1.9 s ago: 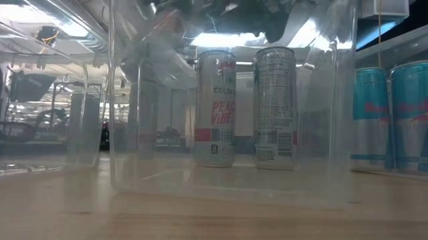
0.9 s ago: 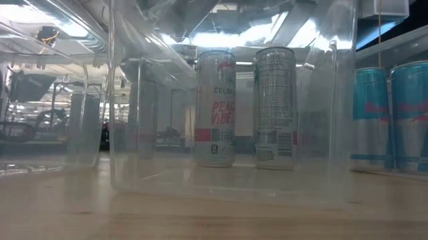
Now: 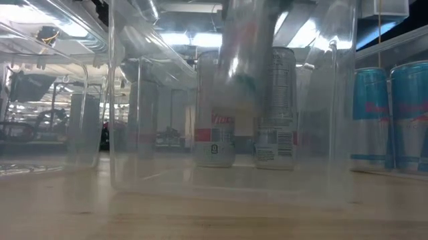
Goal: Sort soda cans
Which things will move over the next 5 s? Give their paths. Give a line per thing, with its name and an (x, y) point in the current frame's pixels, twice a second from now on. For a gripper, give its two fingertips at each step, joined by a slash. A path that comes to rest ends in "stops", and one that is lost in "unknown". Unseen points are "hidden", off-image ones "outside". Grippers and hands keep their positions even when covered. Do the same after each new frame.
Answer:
white Celsius Peach Vibe can: (246, 48) (258, 67) (269, 85) (276, 97) stops
white Celsius Peach Vibe can: (143, 120) (143, 120) (143, 120) (143, 120) (143, 120) (143, 120) (143, 120) (143, 116) (141, 83) (139, 50) hidden
left gripper: (224, 17)/(273, 13) outside outside outside outside (127, 62)/(156, 62) (126, 86)/(159, 84) (129, 94)/(158, 94) (127, 62)/(157, 62) (125, 30)/(155, 30) outside

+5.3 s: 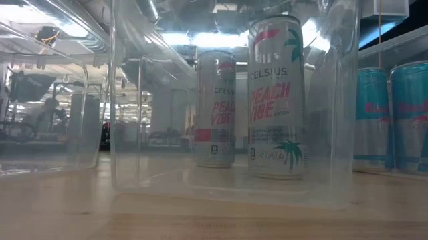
white Celsius Peach Vibe can: hidden (198, 37) (201, 77) (205, 100) stops
clear plastic bin: (385, 107) (385, 107) (385, 107) (385, 107) (385, 107) (385, 107) (383, 106) (381, 105) (379, 104) (377, 103) (375, 102)
blue Red Bull can: (371, 119) (371, 119) (371, 119) (371, 119) (371, 119) (371, 119) (369, 119) (364, 119) (360, 119) (356, 119) (353, 119)
blue Red Bull can: (414, 117) (414, 117) (414, 117) (414, 117) (414, 117) (414, 117) (412, 117) (409, 117) (405, 117) (400, 117) (396, 116)
left gripper: outside outside (194, 32)/(217, 27) (191, 46)/(220, 35) outside outside outside outside outside outside (148, 27)/(178, 37)
right gripper: outside outside outside outside outside (385, 1)/(400, 5) (380, 12)/(397, 14) (371, 29)/(391, 28) (354, 36)/(376, 35) (322, 27)/(347, 32) (291, 18)/(317, 29)

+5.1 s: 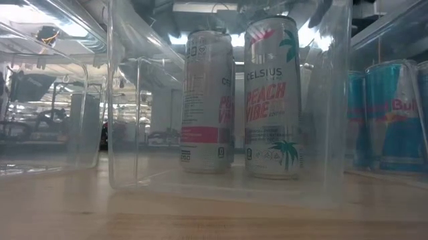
white can with yellow band: hidden hidden hidden hidden hidden hidden hidden hidden hidden (155, 33) (132, 20)
left gripper: (148, 27)/(178, 37) (174, 40)/(204, 43) (190, 59)/(221, 57) (195, 72)/(225, 69) (197, 83)/(226, 80) (199, 87)/(224, 83) (199, 87)/(224, 83) (188, 73)/(213, 69) (169, 49)/(196, 45) (149, 26)/(178, 22) outside
right gripper: (284, 17)/(312, 28) (269, 28)/(299, 36) (270, 43)/(300, 45) (271, 47)/(301, 47) stops

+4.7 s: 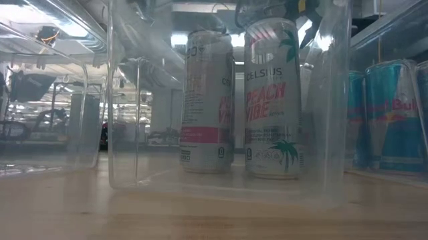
white can with yellow band: (155, 33) (117, 10) (77, 3) (60, 31) (66, 85) (106, 110) (111, 111) stops
clear plastic bin: (47, 100) (47, 100) (47, 100) (47, 100) (49, 100) (64, 100) (70, 100) stops
blue Red Bull can: (352, 119) (352, 119) (352, 119) (352, 119) (352, 119) (352, 119) (352, 119) (352, 119) (352, 119) (360, 118) (362, 117)
blue Red Bull can: (395, 116) (395, 116) (395, 116) (395, 116) (395, 116) (395, 116) (395, 116) (395, 116) (395, 116) (405, 115) (409, 115)
left gripper: (142, 17)/(171, 12) outside outside (41, 1)/(91, 5) (47, 30)/(94, 37) (90, 57)/(124, 57) (90, 50)/(127, 50) (88, 40)/(122, 38) (86, 30)/(117, 27) (76, 59)/(89, 61) (72, 79)/(84, 80)
right gripper: (271, 48)/(301, 49) (271, 49)/(301, 50) (271, 49)/(301, 51) (273, 52)/(299, 53) (281, 63)/(302, 63) (281, 65)/(302, 65) (281, 65)/(302, 65) (283, 68)/(302, 68) (284, 70)/(302, 70) (291, 73)/(309, 73) (288, 70)/(306, 70)

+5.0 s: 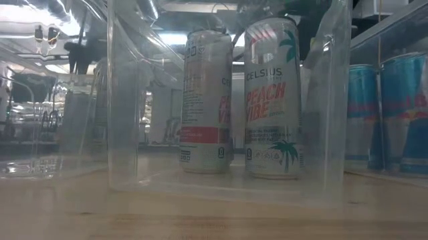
white can with yellow band: (78, 125) (78, 125) (78, 125) (78, 125) (78, 125) (78, 125) (79, 125) (83, 125) (86, 124) (91, 115) (97, 107)
left gripper: (72, 79)/(84, 80) (69, 88)/(90, 89) (67, 97)/(92, 97) (66, 102)/(92, 102) (66, 104)/(92, 104) (66, 105)/(92, 105) (67, 105)/(93, 105) (70, 105)/(96, 105) (74, 105)/(98, 105) (79, 97)/(104, 97) (85, 89)/(109, 89)
right gripper: (288, 70)/(306, 70) (285, 68)/(303, 68) (284, 67)/(302, 67) (278, 69)/(299, 69) (274, 70)/(298, 70) stops

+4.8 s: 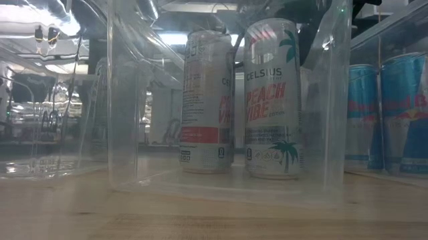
white can with yellow band: (95, 110) (99, 103) (100, 96) (101, 88) (102, 77) (102, 66) (101, 53) (99, 32) (92, 10) (76, 18) (68, 43)
left gripper: (83, 92)/(108, 92) (87, 85)/(112, 85) (88, 77)/(113, 77) (89, 68)/(115, 68) (89, 57)/(115, 57) (89, 46)/(115, 46) (88, 33)/(115, 33) (84, 12)/(114, 12) outside outside (66, 23)/(84, 19)

